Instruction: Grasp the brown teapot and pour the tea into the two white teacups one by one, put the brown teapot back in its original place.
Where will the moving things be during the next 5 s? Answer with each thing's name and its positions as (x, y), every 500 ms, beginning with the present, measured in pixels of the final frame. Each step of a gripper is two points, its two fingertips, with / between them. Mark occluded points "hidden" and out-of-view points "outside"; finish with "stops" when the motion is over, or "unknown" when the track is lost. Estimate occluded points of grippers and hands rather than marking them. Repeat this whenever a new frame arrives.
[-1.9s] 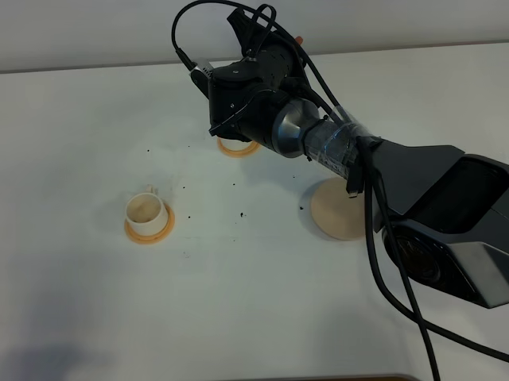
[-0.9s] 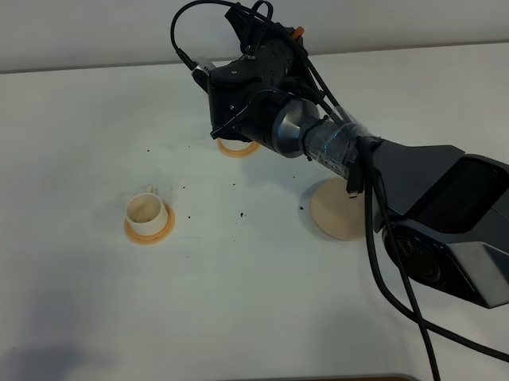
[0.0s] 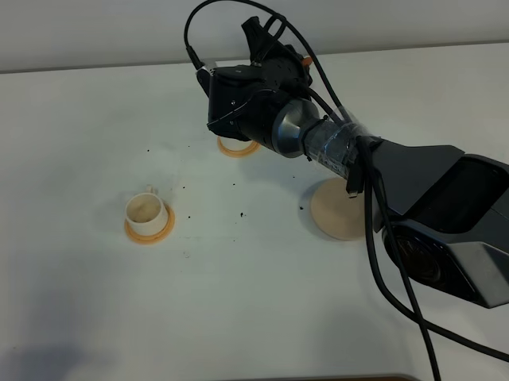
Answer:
brown teapot: (271, 81) (268, 87) (260, 70) (271, 114) (278, 152) (236, 133) hidden (196, 186) (188, 179) (180, 177) (175, 176)
black robot gripper: (301, 67)/(297, 60) (298, 96)/(302, 89) (288, 88)/(295, 82) (292, 142)/(300, 137) (297, 177)/(305, 172) (262, 160)/(270, 154) (235, 194)/(240, 187) (229, 198)/(232, 189) (224, 179)/(224, 169) (215, 173)/(212, 162) (210, 168)/(204, 157)

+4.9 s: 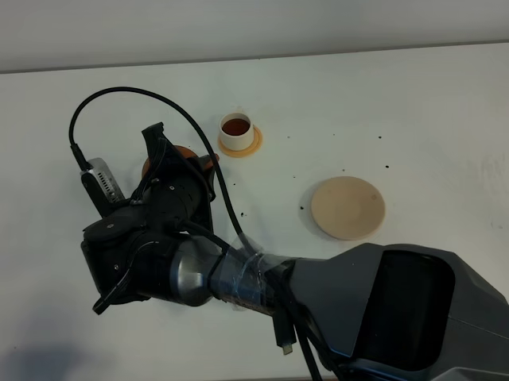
brown teapot: (176, 177) (172, 172) (171, 168) (168, 162) (167, 157) (166, 153) (166, 150) (165, 146) (165, 142) (163, 138) (163, 138)
black robot gripper: (211, 169)/(205, 159) (205, 160)/(198, 151) (203, 153)/(194, 143) (199, 145)/(191, 135) (197, 138)/(188, 129) (195, 132)/(185, 123) (193, 127)/(183, 120) (191, 122)/(180, 115) (188, 117)/(177, 110) (186, 113)/(174, 107) (186, 113)/(174, 106)

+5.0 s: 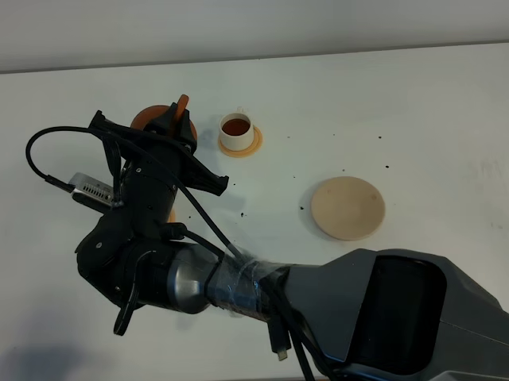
brown teapot: (163, 138) (168, 150) (171, 167) hidden (189, 211) (197, 225) (261, 210) (337, 187) (349, 184) (345, 196) (344, 200)
black robot gripper: (186, 113)/(174, 106) (193, 125)/(181, 118) (201, 145)/(191, 137) (217, 163)/(217, 154) (222, 215)/(227, 207) (227, 247)/(234, 240) (286, 240)/(294, 233) (357, 224)/(366, 219) (363, 223)/(372, 219) (357, 233)/(366, 230) (356, 237)/(366, 234)

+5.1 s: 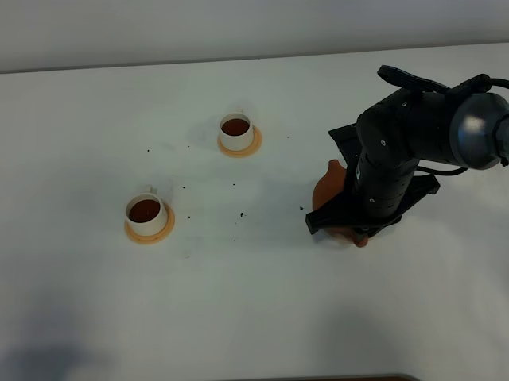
black robot gripper: (355, 237)/(366, 234) (361, 249)/(387, 241) (408, 259)/(433, 250) outside outside outside outside outside outside outside outside

